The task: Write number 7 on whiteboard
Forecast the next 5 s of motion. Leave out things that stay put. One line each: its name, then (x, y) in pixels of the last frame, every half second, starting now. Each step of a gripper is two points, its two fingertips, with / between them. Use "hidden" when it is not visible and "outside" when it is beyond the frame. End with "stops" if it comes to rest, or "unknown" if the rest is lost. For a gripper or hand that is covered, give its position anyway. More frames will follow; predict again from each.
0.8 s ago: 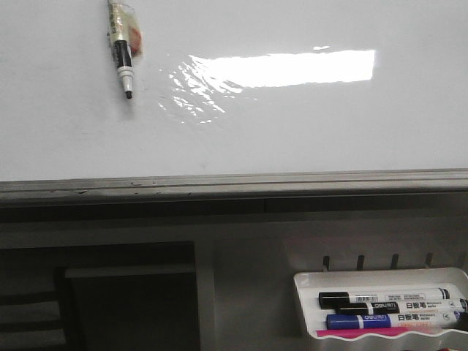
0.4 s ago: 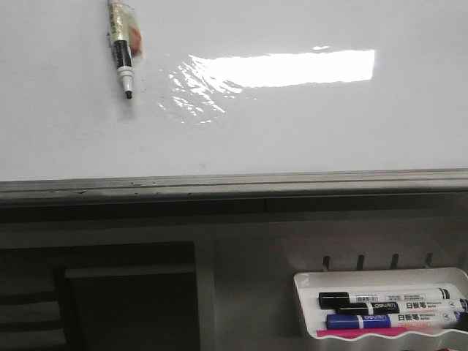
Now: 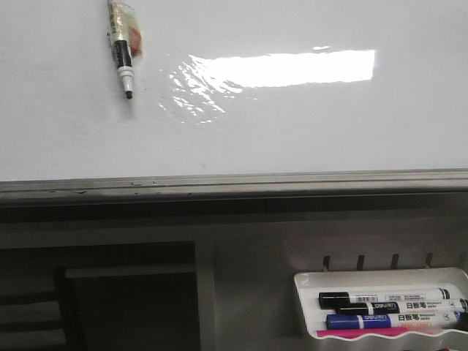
black whiteboard marker with taped red magnet: (120, 34) (120, 34) (120, 34) (120, 34) (120, 34) (120, 34) (120, 34) (133, 39) (159, 52) (239, 85) (281, 83)
left gripper: outside outside outside outside outside (16, 28)/(0, 40) (133, 35)/(78, 53) (142, 51)/(104, 59) (159, 78)/(126, 79) (211, 137)/(137, 149) (248, 142)/(161, 168)
right gripper: outside outside outside outside outside outside outside outside outside (438, 0)/(420, 33) (389, 2)/(364, 60)

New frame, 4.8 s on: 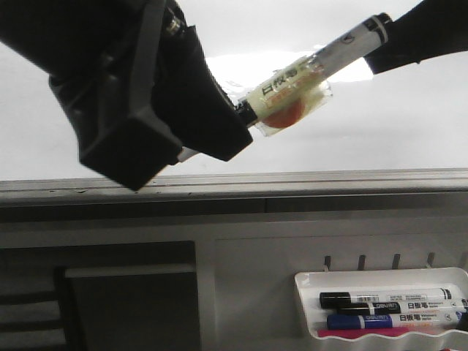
black whiteboard marker with taped red magnet: (279, 91) (285, 73) (292, 54) hidden hidden (292, 0) (280, 16) (310, 18) (321, 48) (308, 53) (288, 26)
left gripper: (241, 150)/(152, 177) (257, 131)/(173, 155) (272, 113)/(194, 132) outside outside outside outside outside outside outside (273, 75)/(175, 69)
right gripper: (406, 0)/(370, 64) (366, 5)/(355, 54) (326, 11)/(340, 44) outside outside outside (291, 3)/(309, 15) (326, 3)/(344, 14) (341, 29)/(359, 46) (339, 29)/(354, 45) (333, 1)/(344, 8)

